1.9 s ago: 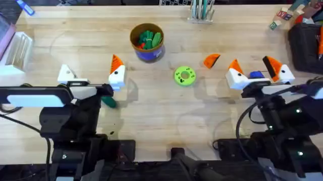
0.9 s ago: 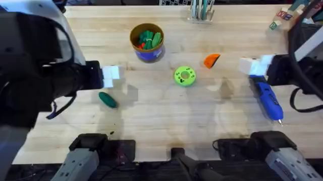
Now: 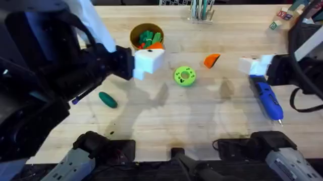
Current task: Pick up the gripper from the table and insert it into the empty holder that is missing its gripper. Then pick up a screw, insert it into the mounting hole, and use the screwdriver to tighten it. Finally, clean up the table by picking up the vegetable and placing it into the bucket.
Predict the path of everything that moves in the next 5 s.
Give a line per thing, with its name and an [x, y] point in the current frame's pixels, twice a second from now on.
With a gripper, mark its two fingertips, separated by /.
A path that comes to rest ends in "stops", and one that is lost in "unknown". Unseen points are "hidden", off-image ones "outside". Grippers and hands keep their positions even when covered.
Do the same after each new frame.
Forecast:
orange gripper finger: [211, 61] [211, 61] [211, 61] [211, 61] [211, 61] [211, 61] [211, 61] [211, 61] [213, 62] [216, 63] [218, 64]
left gripper: [101, 33]/[161, 43] [107, 29]/[164, 45] [110, 37]/[164, 56] [111, 54]/[162, 74] [119, 60]/[165, 80] [126, 65]/[168, 87] [126, 65]/[168, 87] [127, 67]/[168, 86] stops
right gripper: [243, 68]/[262, 61] [243, 68]/[262, 61] [243, 68]/[262, 61] [243, 68]/[262, 61] [243, 68]/[262, 61] [243, 68]/[262, 61] [243, 68]/[262, 61] [218, 66]/[231, 58] [211, 65]/[219, 57] [214, 65]/[221, 59] [218, 65]/[222, 61]

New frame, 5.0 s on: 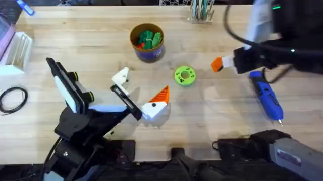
orange gripper finger: [218, 64] [189, 70] [159, 75] [150, 79] [147, 78] [140, 75] [136, 77] [135, 77] [140, 79] stops
left gripper: [127, 67]/[168, 85] [129, 68]/[169, 88] [132, 69]/[171, 91] [135, 70]/[172, 95] [136, 71]/[174, 96] [132, 69]/[171, 92] [132, 69]/[171, 91] [131, 68]/[171, 91] [136, 71]/[174, 96] stops
right gripper: [218, 65]/[222, 61] [189, 68]/[194, 69] [161, 71]/[166, 76] [153, 73]/[158, 80] [150, 73]/[155, 79] [143, 69]/[148, 76] [139, 70]/[144, 77] [137, 69]/[143, 77] [135, 67]/[148, 77] [138, 70]/[147, 81] [141, 71]/[147, 79]

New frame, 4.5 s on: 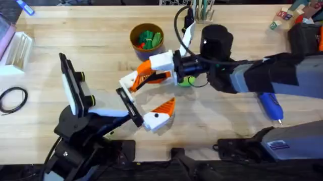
orange gripper finger: [141, 80] [141, 80] [138, 79] [134, 77] [133, 77] [135, 78] stops
left gripper: [137, 71]/[175, 97] [138, 71]/[175, 98] [134, 70]/[172, 93] [130, 69]/[169, 89] [129, 68]/[168, 87] [131, 69]/[170, 89] [145, 70]/[171, 90] [150, 71]/[171, 90] stops
right gripper: [138, 70]/[147, 81] [141, 71]/[147, 79] [138, 70]/[144, 77] [135, 68]/[141, 76] [134, 68]/[140, 75] [134, 69]/[141, 77] [136, 66]/[146, 75] [154, 46]/[166, 56] [172, 76]/[182, 69] [177, 84]/[184, 75] [179, 83]/[184, 77]

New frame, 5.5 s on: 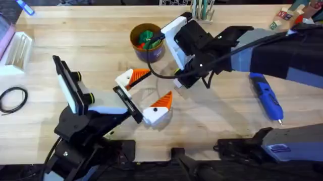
right gripper: [180, 82]/[183, 79] [179, 74]/[182, 71] [169, 56]/[172, 52] [141, 64]/[144, 61] [127, 78]/[130, 75] [127, 78]/[130, 75] [127, 78]/[130, 75] [126, 79]/[130, 75] [126, 79]/[135, 69] [156, 63]/[173, 43] [193, 84]/[211, 61]

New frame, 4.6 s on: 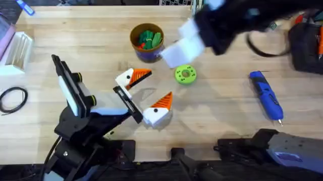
orange gripper finger: [137, 77] [137, 77] [148, 85] stops
small black screw: [128, 77] [128, 77] [137, 87] stops
blue electric screwdriver: [266, 97] [266, 97] [266, 97] [266, 97] [266, 97] [266, 97] [267, 96] [268, 96] [268, 95] [280, 73] [261, 25]
left gripper: [151, 71]/[172, 92] [151, 71]/[172, 91] [160, 79]/[161, 81] stops
right gripper: [166, 58]/[185, 35] [200, 90]/[218, 68] [200, 98]/[217, 74] [210, 77]/[232, 62] [242, 64]/[259, 55] [250, 77]/[267, 71] [252, 88]/[269, 82] [253, 89]/[269, 84] [255, 88]/[270, 84] [270, 65]/[285, 63] [258, 13]/[272, 15]

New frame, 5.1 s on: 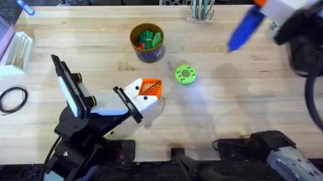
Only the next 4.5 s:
blue electric screwdriver: [255, 14] [207, 24] [158, 33] [136, 40] [136, 35] stops
right gripper: [254, 2]/[268, 5] [200, 13]/[215, 10] [146, 24]/[161, 15] [122, 32]/[137, 21] [121, 25]/[137, 14] stops

